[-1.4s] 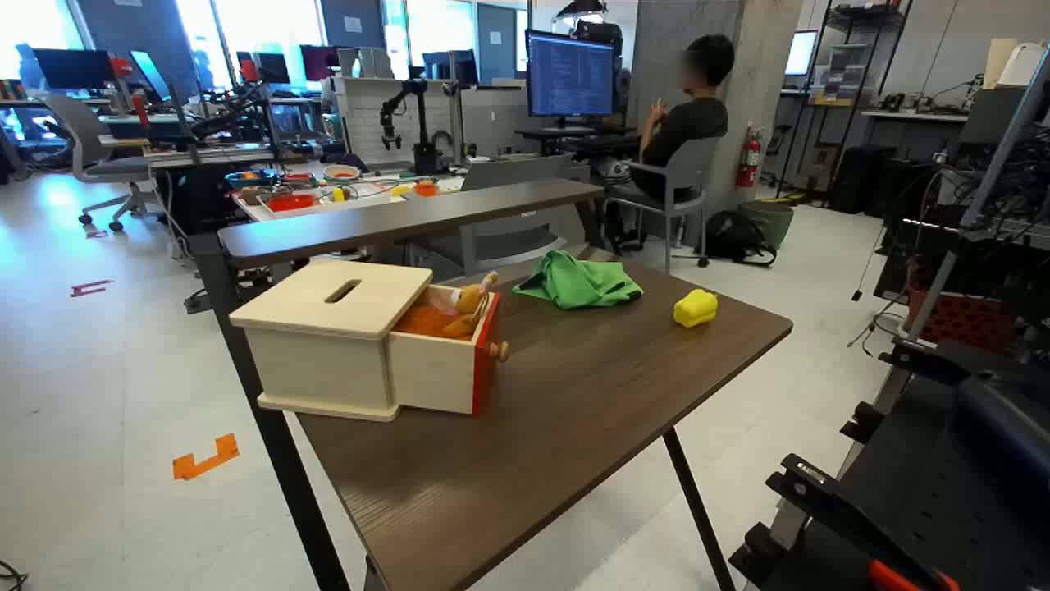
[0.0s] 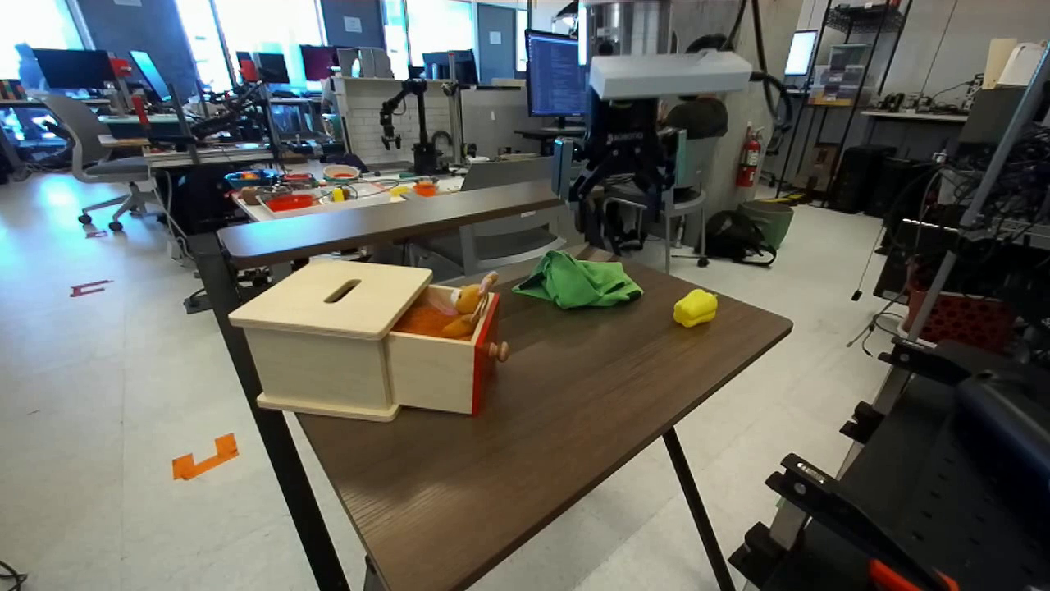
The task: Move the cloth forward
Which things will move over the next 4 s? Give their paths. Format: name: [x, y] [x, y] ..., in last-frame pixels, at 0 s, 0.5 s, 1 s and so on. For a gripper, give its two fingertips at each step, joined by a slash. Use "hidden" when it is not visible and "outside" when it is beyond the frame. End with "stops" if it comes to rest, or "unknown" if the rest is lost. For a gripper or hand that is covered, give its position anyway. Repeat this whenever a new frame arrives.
green cloth: [577, 282] [577, 282] [577, 282] [577, 282] [577, 286] [571, 290] [571, 304] [577, 333] [591, 358]
gripper: [652, 219]/[585, 229] [606, 247]/[551, 253] [594, 241]/[544, 247] [609, 254]/[562, 261] [611, 278]/[564, 285] [601, 287]/[553, 293] [601, 301]/[551, 309] [603, 328]/[548, 340] [635, 355]/[576, 373]

